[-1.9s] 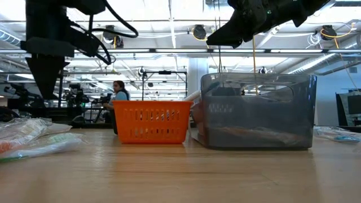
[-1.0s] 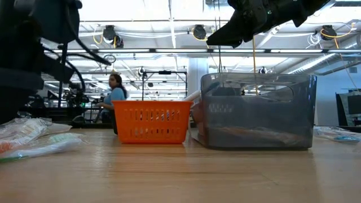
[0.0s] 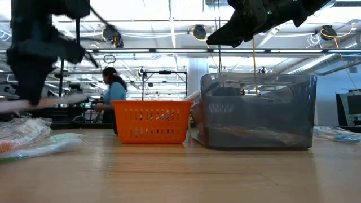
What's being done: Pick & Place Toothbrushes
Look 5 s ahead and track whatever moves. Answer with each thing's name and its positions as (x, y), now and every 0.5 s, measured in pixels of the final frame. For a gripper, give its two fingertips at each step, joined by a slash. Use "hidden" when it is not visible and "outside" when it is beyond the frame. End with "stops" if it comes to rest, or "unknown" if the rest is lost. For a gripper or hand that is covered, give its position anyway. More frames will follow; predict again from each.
wrapped orange toothbrush: (39, 103) (83, 62) (126, 35) (158, 20) (180, 18) (187, 20) (193, 21) (197, 22) (205, 20) (225, 15) (247, 26)
robot's left gripper: (29, 104)/(30, 104) (90, 62)/(90, 62) (137, 25)/(137, 25) (160, 12)/(160, 12) (191, 13)/(191, 13) (197, 18)/(197, 18) (199, 14)/(199, 13) (198, 17)/(199, 17) (194, 20)/(197, 17) (188, 24)/(192, 22) (184, 23)/(188, 23)
robot's right gripper: (209, 39)/(209, 42) (209, 39)/(209, 42) (208, 36)/(208, 39) (206, 27)/(205, 31) (205, 12)/(203, 18) (205, 15)/(203, 21) (199, 5)/(197, 12) (196, 3)/(195, 4) (200, 4)/(199, 4) outside/(213, 1) (232, 9)/(231, 10)

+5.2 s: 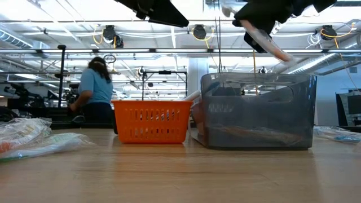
wrapped orange toothbrush: (257, 34) (257, 69) (265, 92) (263, 120) (263, 125) stops
robot's right gripper: (235, 21)/(235, 23) (236, 60)/(236, 61) (243, 77)/(242, 82) (241, 67)/(238, 80) (245, 49)/(243, 59) (258, 73)/(259, 77) (261, 91)/(265, 92) (269, 112)/(273, 111) (272, 123)/(276, 121) (273, 130)/(276, 129) (275, 128)/(275, 127)

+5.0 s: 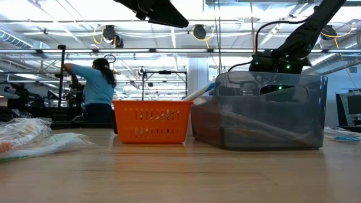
wrapped dark toothbrush: hidden (248, 92) (227, 56) (222, 13) (214, 2) (208, 2) (200, 5) (173, 15) (145, 24) (134, 44) (138, 63)
robot's left gripper: (184, 24)/(188, 24) (184, 27)/(188, 26) (190, 20)/(195, 16) (196, 8)/(201, 0) outside outside outside outside (158, 12)/(158, 11) (138, 38)/(139, 38) (146, 60)/(146, 60)
robot's right gripper: (275, 128)/(275, 127) (263, 100)/(264, 100) (242, 63)/(242, 63) (231, 19)/(230, 20) (220, 9)/(220, 9) (213, 13)/(213, 13) (212, 15)/(211, 16) (213, 22)/(212, 25) (214, 26)/(213, 29) stops

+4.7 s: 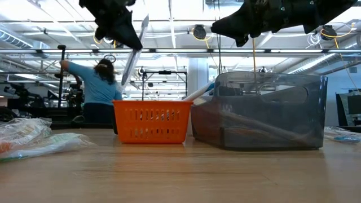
wrapped dark toothbrush: (134, 54) (141, 69) (146, 86) (151, 104) (153, 114) stops
wrapped pale green toothbrush: hidden hidden hidden hidden hidden hidden hidden hidden hidden (31, 134) (44, 128)
robot's left gripper: (142, 48)/(142, 48) (148, 66)/(148, 66) (149, 84)/(149, 84) (150, 91)/(152, 90) (149, 90)/(153, 90) (101, 86)/(103, 84) (49, 86)/(58, 86) (25, 103)/(39, 103) (24, 123)/(40, 122) (30, 139)/(46, 137) (37, 139)/(39, 139)

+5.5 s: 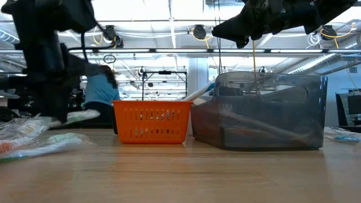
wrapped pale green toothbrush: (65, 119) (111, 69) (149, 40) (173, 23) (191, 23) (202, 27) (204, 28) (206, 30) (209, 43) (214, 57) (220, 67)
robot's left gripper: (62, 123)/(62, 123) (107, 72)/(107, 72) (147, 45)/(147, 45) (169, 27)/(169, 27) (192, 29)/(192, 29) (201, 36)/(201, 36) (201, 38)/(201, 38) (201, 38)/(201, 38) (194, 46)/(198, 44) (183, 61)/(188, 60) (183, 62)/(188, 61)
robot's right gripper: (215, 30)/(214, 33) (215, 32)/(214, 34) (215, 30)/(214, 33) (212, 18)/(212, 22) (212, 18)/(211, 23) (204, 18)/(203, 27) (203, 27)/(202, 28) (203, 29)/(203, 29) (205, 41)/(206, 41) (209, 57)/(210, 57) (215, 70)/(215, 71)

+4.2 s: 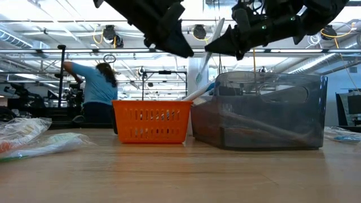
wrapped pale green toothbrush: (210, 51) (217, 61) (223, 70) (213, 99) stops
robot's left gripper: (188, 55)/(193, 54) (183, 62)/(188, 61) stops
robot's right gripper: (207, 50)/(207, 50) (210, 63)/(210, 64) (218, 72)/(219, 72) (218, 71)/(220, 74) (219, 70)/(222, 74) (246, 76)/(249, 77) (279, 101)/(285, 100) (292, 116)/(299, 115) (304, 120)/(312, 117) (312, 124)/(320, 122) (316, 129)/(320, 128)

